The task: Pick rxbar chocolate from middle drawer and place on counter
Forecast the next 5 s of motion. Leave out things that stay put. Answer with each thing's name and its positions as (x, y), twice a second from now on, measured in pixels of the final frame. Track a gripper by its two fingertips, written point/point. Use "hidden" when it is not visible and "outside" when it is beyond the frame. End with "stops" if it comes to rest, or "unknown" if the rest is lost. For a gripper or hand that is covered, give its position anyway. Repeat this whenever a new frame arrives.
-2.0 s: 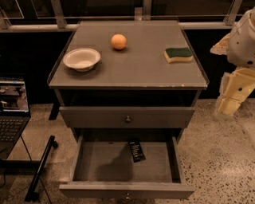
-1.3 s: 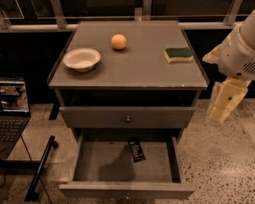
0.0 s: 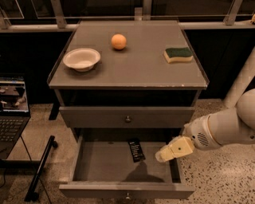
robot gripper with cream fingers: (158, 159)/(159, 153) (156, 161)/(158, 155) (149, 166)/(154, 160) (146, 170)/(151, 164) (144, 171)/(150, 165) (139, 170)/(148, 163) (137, 168)/(147, 161) (130, 165)/(143, 158) (126, 164)/(143, 156) (125, 163)/(144, 154) (124, 161)/(146, 150)

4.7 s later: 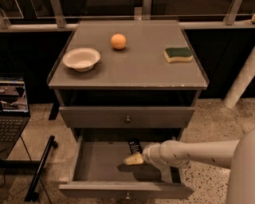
robot gripper with cream fingers: (124, 162)/(145, 153) (124, 160)/(146, 149) (123, 158)/(146, 147) (123, 158)/(146, 146) (124, 157)/(147, 146) (127, 159)/(148, 149) (129, 158)/(146, 150) (132, 155)/(142, 151) (133, 154)/(142, 150) (134, 153)/(141, 149) (135, 152)/(141, 148)

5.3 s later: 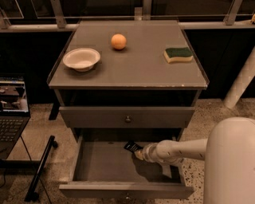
black rxbar chocolate bar: (135, 149) (139, 153) (142, 152) (143, 150) (144, 154) (143, 157) (137, 156) (137, 154) (137, 143) (137, 123) (135, 97)
robot gripper with cream fingers: (135, 153)/(141, 149) (140, 157)/(146, 151) (144, 156)/(150, 149) (146, 154)/(152, 146) (145, 153)/(149, 148) (144, 152)/(144, 149) (138, 151)/(139, 147) (137, 151)/(138, 147) (137, 139)/(138, 135) (136, 119)/(138, 114) (134, 92)/(136, 86)

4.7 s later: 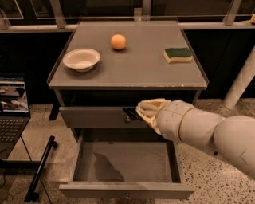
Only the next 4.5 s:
black rxbar chocolate bar: (137, 114) (134, 88) (124, 66) (127, 63) (132, 57) (138, 50) (140, 49) (140, 52) (140, 54) (140, 56)
robot gripper with cream fingers: (137, 110)/(139, 105) (132, 83)/(134, 77) (120, 59)/(123, 52) (124, 55)/(128, 49) (132, 49)/(134, 43) (141, 41)/(142, 36) (142, 40)/(143, 35) (141, 43)/(142, 39) (141, 45)/(143, 41) (140, 46)/(141, 41)

